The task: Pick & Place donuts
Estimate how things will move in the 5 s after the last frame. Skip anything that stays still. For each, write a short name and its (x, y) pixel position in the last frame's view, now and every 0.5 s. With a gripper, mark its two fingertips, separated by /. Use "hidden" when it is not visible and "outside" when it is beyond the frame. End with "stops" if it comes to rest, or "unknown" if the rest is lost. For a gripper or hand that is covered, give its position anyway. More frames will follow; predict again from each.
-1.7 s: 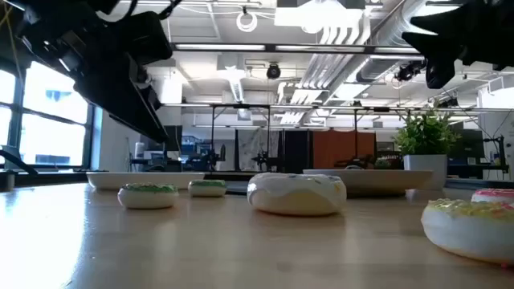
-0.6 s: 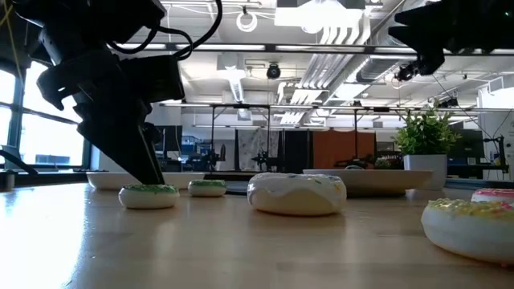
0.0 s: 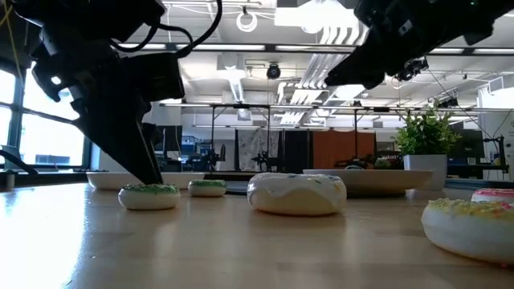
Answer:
small green-iced donut: (149, 197) (162, 172) (161, 162) (150, 163) hidden hidden hidden hidden hidden hidden hidden
small green-iced donut: (207, 189) (207, 189) (207, 189) (207, 189) (207, 189) (204, 186) (201, 185) (193, 171) (184, 150) (188, 160) (188, 174)
robot's left gripper: (153, 189)/(147, 184) (154, 194)/(153, 193) (152, 127)/(152, 127) (151, 159)/(151, 159) (155, 170)/(161, 170) (165, 146)/(171, 144) (168, 136)/(174, 133) (168, 136)/(174, 133) (171, 105)/(177, 99) (171, 87)/(176, 80) (172, 86)/(176, 79)
robot's right gripper: (327, 77)/(323, 83) (299, 102)/(298, 105) (293, 103)/(292, 105) (270, 114)/(269, 112) (230, 124)/(230, 125) (202, 178)/(206, 176) (211, 190)/(212, 189) (204, 174)/(204, 174) (187, 123)/(187, 123) (197, 162)/(197, 162) (194, 160)/(199, 159)

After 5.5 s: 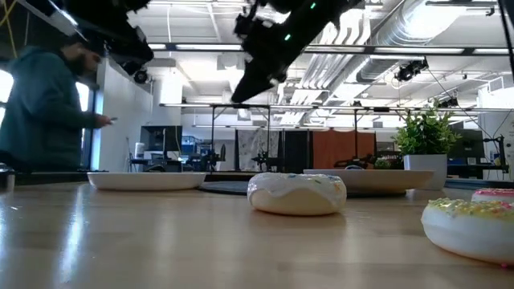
small pink-iced donut: hidden hidden hidden hidden (29, 169) (128, 131) (159, 160) hidden hidden hidden hidden
robot's left gripper: (147, 55)/(131, 36) (93, 84)/(50, 56) (27, 158)/outside outside (16, 188)/(9, 188) (148, 116)/(148, 116) (162, 159)/(163, 159) (161, 176)/(162, 177) (180, 156)/(182, 157) (211, 131)/(214, 129) (213, 130)/(215, 129)
robot's right gripper: (234, 99)/(237, 100) (253, 63)/(256, 66) (254, 65)/(256, 68) (254, 65)/(256, 68) (254, 65)/(256, 68) (259, 70)/(261, 73) (262, 73)/(264, 75) (263, 74)/(265, 76) (302, 91)/(299, 92) (429, 126)/(419, 131) outside/(510, 191)

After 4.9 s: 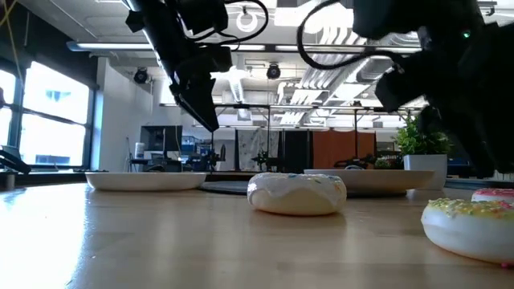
small pink sprinkled donut: (501, 201) (500, 201) (406, 144) (223, 69) (179, 146) hidden hidden hidden hidden hidden hidden
robot's left gripper: (213, 130)/(215, 129) (213, 130)/(215, 129) (202, 98)/(204, 94) (181, 18)/(184, 10) (174, 9)/(177, 1) (171, 20)/(174, 12) (171, 20)/(174, 12) (178, 43)/(180, 35) (211, 69)/(208, 55) (214, 75)/(212, 63) (215, 74)/(214, 62)
robot's right gripper: outside/(494, 178) outside/(511, 213) (413, 144)/(413, 146) (227, 75)/(228, 76) (183, 148)/(184, 148) (176, 165)/(178, 166) (181, 167)/(188, 167) (244, 85)/(247, 87) (312, 52)/(312, 59) (384, 139)/(380, 151) (482, 125)/(451, 145)

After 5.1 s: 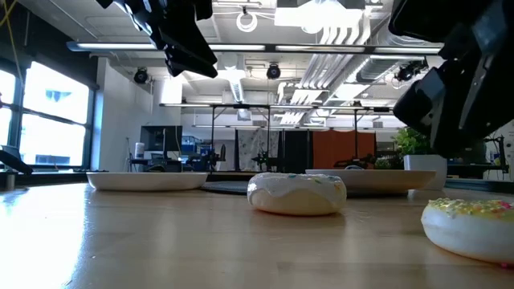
small yellow sprinkled donut: (477, 231) (473, 215) (421, 173) (208, 77) (158, 142) hidden hidden hidden hidden hidden hidden
large white-iced donut: (296, 194) (296, 194) (296, 194) (296, 194) (296, 194) (296, 194) (296, 194) (296, 194) (296, 191) (315, 155) (347, 98)
robot's left gripper: (215, 74)/(214, 62) (215, 74)/(214, 62) (212, 66)/(212, 52) (198, 13)/outside (189, 12)/(190, 2) (184, 18)/(184, 9) stops
robot's right gripper: (480, 130)/(451, 149) (509, 214)/(471, 225) (421, 60)/(414, 70) (221, 74)/(221, 75) (148, 146)/(149, 147) (135, 159)/(141, 161) (164, 130)/(173, 133) (282, 129)/(281, 131) (308, 175)/(305, 175) (308, 194)/(307, 195) (354, 98)/(354, 98)

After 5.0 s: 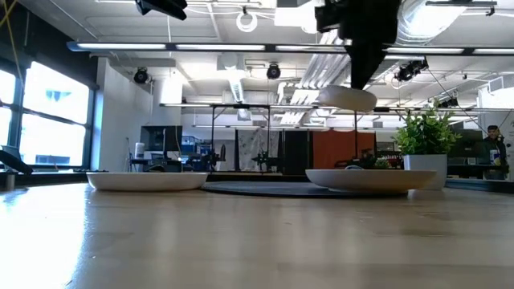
large white-iced donut: (347, 98) (371, 145) (385, 174) (384, 177) (384, 177) (384, 177) (384, 177) (384, 177) (384, 177) (384, 177) (388, 175)
large lilac drizzled donut: hidden hidden hidden hidden hidden hidden hidden hidden (398, 117) (360, 140) (350, 164)
robot's left gripper: (186, 18)/(186, 8) (187, 17)/(188, 7) (191, 14)/(192, 3) (190, 14)/(191, 4) (194, 20)/(195, 10) (211, 28)/(214, 17) (212, 26)/(215, 15) (212, 26)/(215, 15) (151, 38)/(136, 22) (42, 106)/(7, 91) (38, 105)/(2, 89)
robot's right gripper: (354, 98)/(354, 98) (391, 163)/(391, 163) (381, 163)/(384, 161) (391, 109)/(391, 114) outside outside outside outside (442, 108)/(441, 108) (352, 129)/(352, 128) (350, 161)/(351, 161)

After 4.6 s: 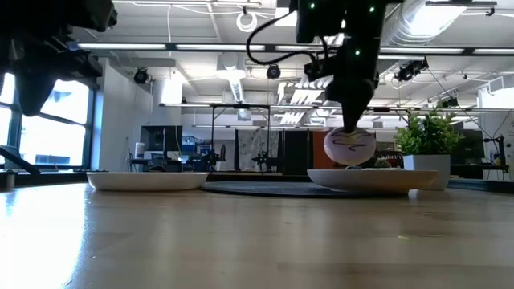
large lilac drizzled donut: (350, 145) (350, 169) (353, 168) stops
large mint drizzled donut: hidden hidden hidden hidden hidden (187, 105) (306, 87) (359, 108) (388, 139) (399, 155) (405, 162)
white plate: (373, 181) (377, 181) (380, 181) stops
robot's left gripper: (29, 111)/outside (38, 105)/(2, 89) (38, 105)/(0, 89) outside outside (149, 119)/(147, 120) (318, 80)/(318, 80) (373, 127)/(374, 127) (378, 137)/(386, 137) (361, 146)/(374, 147) (326, 99)/(334, 98)
robot's right gripper: (350, 131)/(350, 131) (349, 162)/(350, 162) (349, 160)/(352, 158) (344, 128)/(348, 129) (343, 126)/(347, 127) (370, 128)/(373, 129) (423, 81)/(426, 82) (419, 68)/(422, 70) stops

